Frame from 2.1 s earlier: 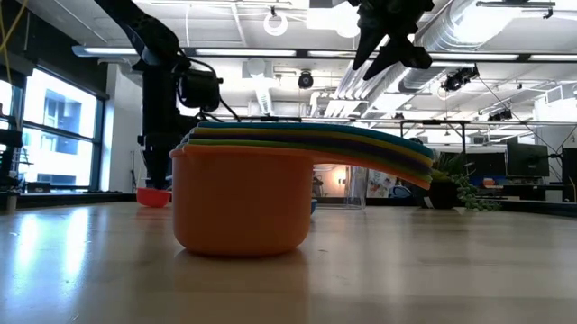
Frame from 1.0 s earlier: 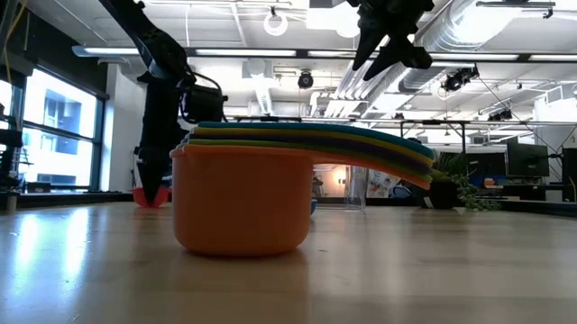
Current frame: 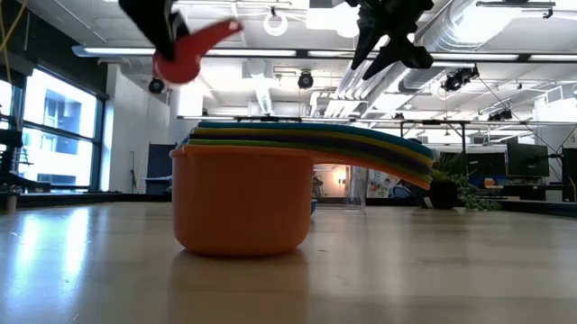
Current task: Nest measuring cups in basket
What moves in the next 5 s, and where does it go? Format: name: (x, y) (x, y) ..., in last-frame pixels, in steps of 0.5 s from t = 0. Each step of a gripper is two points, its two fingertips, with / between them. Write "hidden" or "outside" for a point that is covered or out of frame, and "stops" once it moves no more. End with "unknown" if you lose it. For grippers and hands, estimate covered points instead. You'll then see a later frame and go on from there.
red measuring cup: (189, 51) (203, 41) (218, 35) (236, 58) (260, 11) (256, 49) (258, 68) (257, 68) (255, 67) (265, 98) (275, 129)
robot's left gripper: (170, 49)/(169, 48) (179, 19)/(177, 17) (191, 19)/(189, 17) (205, 47)/(202, 45) outside (216, 38)/(213, 35) (212, 65)/(209, 62) (212, 61)/(209, 58) (207, 59)/(204, 56) (213, 61)/(203, 51) (228, 60)/(206, 35)
robot's right gripper: (353, 71)/(362, 79) (354, 76)/(364, 84) (358, 80)/(370, 87) (369, 87)/(381, 93) (368, 96)/(381, 101) stops

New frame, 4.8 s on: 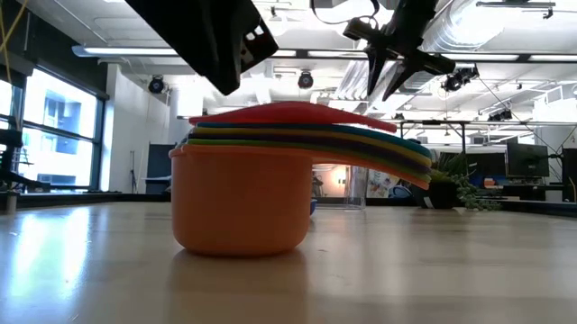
red measuring cup: (275, 129) (275, 129) (275, 129) (275, 129) (283, 135) (288, 139) stops
robot's left gripper: (219, 63)/(199, 45) (215, 38)/(193, 11) outside (229, 66)/(179, 21) (285, 90)/(257, 58) (306, 88)/(286, 57) outside outside outside outside outside
robot's right gripper: (368, 96)/(381, 101) (367, 94)/(380, 100) (364, 86)/(377, 92) (364, 81)/(377, 88) (364, 81)/(377, 89) (364, 81)/(377, 88) (365, 49)/(379, 60) outside outside outside outside

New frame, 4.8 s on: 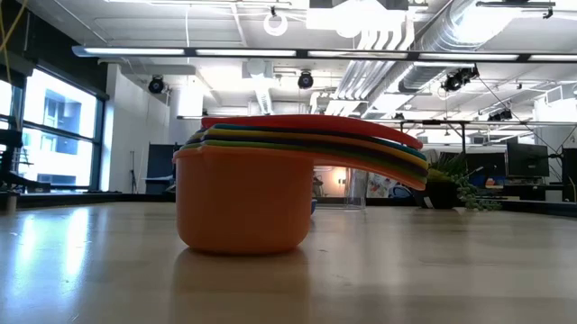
robot's right gripper: outside outside outside (304, 36)/(374, 72) (264, 78)/(321, 102) (259, 149)/(317, 166) (289, 162)/(338, 173) (303, 159)/(352, 170) (265, 84)/(318, 106) (301, 118)/(344, 130) (293, 104)/(335, 116)

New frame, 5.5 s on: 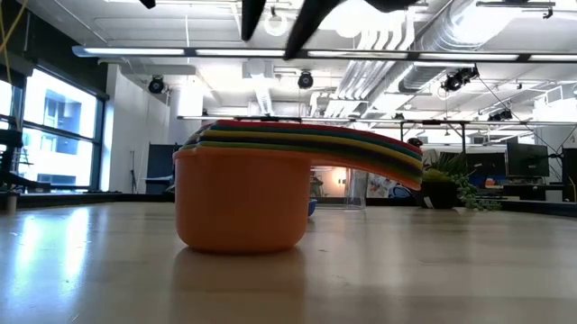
robot's right gripper: (252, 45)/(287, 61) (272, 37)/(292, 48) (312, 48)/(322, 54) (319, 63)/(325, 68) (360, 115)/(364, 116) (372, 118)/(380, 123) (341, 108)/(353, 117) (313, 141)/(328, 150) (309, 182)/(325, 189) (302, 203)/(318, 209) (304, 212)/(312, 216)

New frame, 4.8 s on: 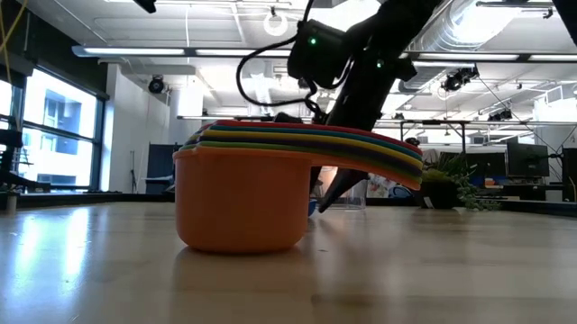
blue measuring cup: (299, 206) (299, 208) hidden (286, 103) (285, 49) (295, 40) (296, 49) (301, 86) (299, 101) (293, 113) (295, 128)
robot's right gripper: (302, 205)/(316, 210) (307, 215)/(308, 215) (303, 186)/(303, 186) (288, 112)/(288, 112) (270, 65)/(270, 65) (265, 63)/(265, 63) (247, 76)/(247, 76) (248, 110)/(248, 110) (245, 124)/(245, 124) (237, 119)/(238, 124) (238, 124)/(239, 129)

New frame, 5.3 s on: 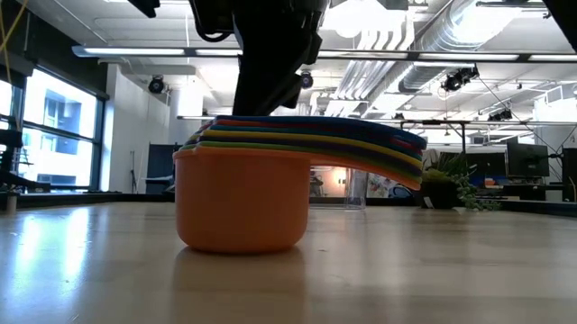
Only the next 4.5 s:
robot's left gripper: (151, 2)/outside outside outside outside outside outside outside outside stops
robot's right gripper: (238, 125)/(239, 129) (231, 33)/(235, 43) outside/(292, 3) (351, 82)/(361, 94) (358, 124)/(366, 130) (321, 60)/(330, 70) outside/(279, 2) (326, 36)/(329, 42) (316, 49)/(321, 68) (323, 11)/(323, 33)

